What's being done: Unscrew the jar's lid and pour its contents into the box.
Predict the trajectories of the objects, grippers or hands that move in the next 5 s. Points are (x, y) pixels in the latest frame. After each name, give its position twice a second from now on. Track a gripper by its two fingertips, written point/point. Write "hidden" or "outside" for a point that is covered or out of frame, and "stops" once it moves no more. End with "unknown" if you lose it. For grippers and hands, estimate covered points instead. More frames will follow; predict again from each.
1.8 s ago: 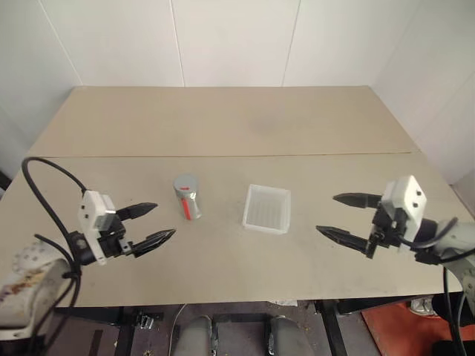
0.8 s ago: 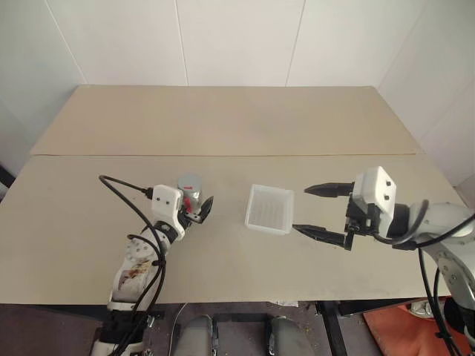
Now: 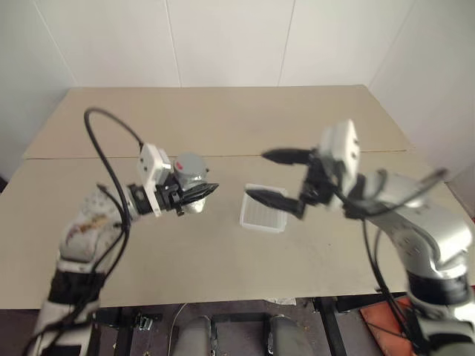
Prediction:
silver jar with red stripe: (192, 187) (213, 185) (216, 185) (212, 187) (211, 186) (213, 183) (203, 182) stops
grey lid with red mark: (189, 164) (212, 160) (215, 160) (210, 162) (209, 160) (211, 158) (201, 158) (204, 156) (206, 153) (200, 155) (202, 156)
left gripper: (209, 169)/(219, 185) (234, 173)/(240, 190) (237, 176)/(243, 195) (233, 179)/(238, 199) (233, 176)/(237, 195) (234, 173)/(239, 190) (228, 172)/(230, 190) stops
right gripper: (261, 154)/(244, 191) (224, 143)/(204, 171) (211, 145)/(203, 172) (206, 144)/(211, 177) (207, 135)/(201, 171) (208, 134)/(192, 168) (240, 127)/(222, 156) (230, 125)/(210, 155) (216, 131)/(196, 162) (231, 130)/(211, 160) (230, 127)/(210, 157)

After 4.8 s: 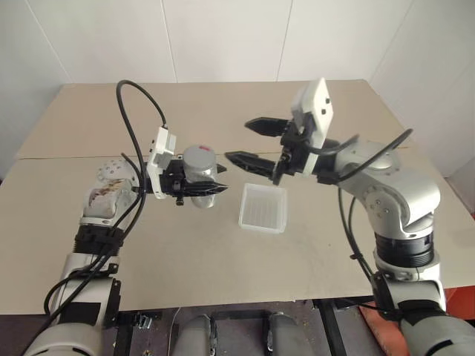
grey lid with red mark: (199, 157) (207, 154) (205, 154) (203, 154) (203, 152) (204, 152) (202, 152) (202, 152) (201, 152) (219, 150) (298, 165)
right gripper: (244, 125)/(224, 154) (208, 130)/(189, 161) (217, 131)/(197, 162) (231, 124)/(212, 154) (207, 129)/(187, 162) (209, 133)/(190, 164) (216, 135)/(197, 167) (213, 134)/(194, 166) (209, 135)/(190, 164) (219, 141)/(204, 161) (299, 159)/(282, 170)

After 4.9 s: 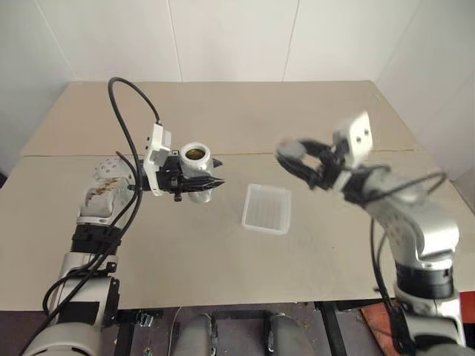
silver jar with red stripe: (198, 174) (207, 174) (250, 158) (290, 154) (277, 152) (235, 139) (236, 138) (278, 168) (258, 171) (225, 172) (197, 174)
grey lid with red mark: (292, 150) (324, 226) (334, 231) (338, 233) (337, 233) (333, 231) (334, 230) (338, 232) (337, 231) stops
left gripper: (223, 163)/(225, 181) (231, 163)/(234, 181) (275, 151)/(269, 155) (316, 158)/(308, 161) (298, 153)/(296, 157) (235, 129)/(252, 139) (233, 121)/(250, 138) (304, 167)/(298, 171) (275, 169)/(276, 173) (231, 166)/(243, 172) (194, 166)/(215, 172)
right gripper: (293, 143)/(276, 155) (324, 220)/(305, 229) (320, 187)/(300, 209) (311, 182)/(291, 204) (311, 182)/(291, 205) (315, 185)/(293, 205) (315, 181)/(294, 201) (333, 171)/(309, 192) (329, 169)/(305, 190) (323, 166)/(300, 187) (318, 163)/(296, 185)

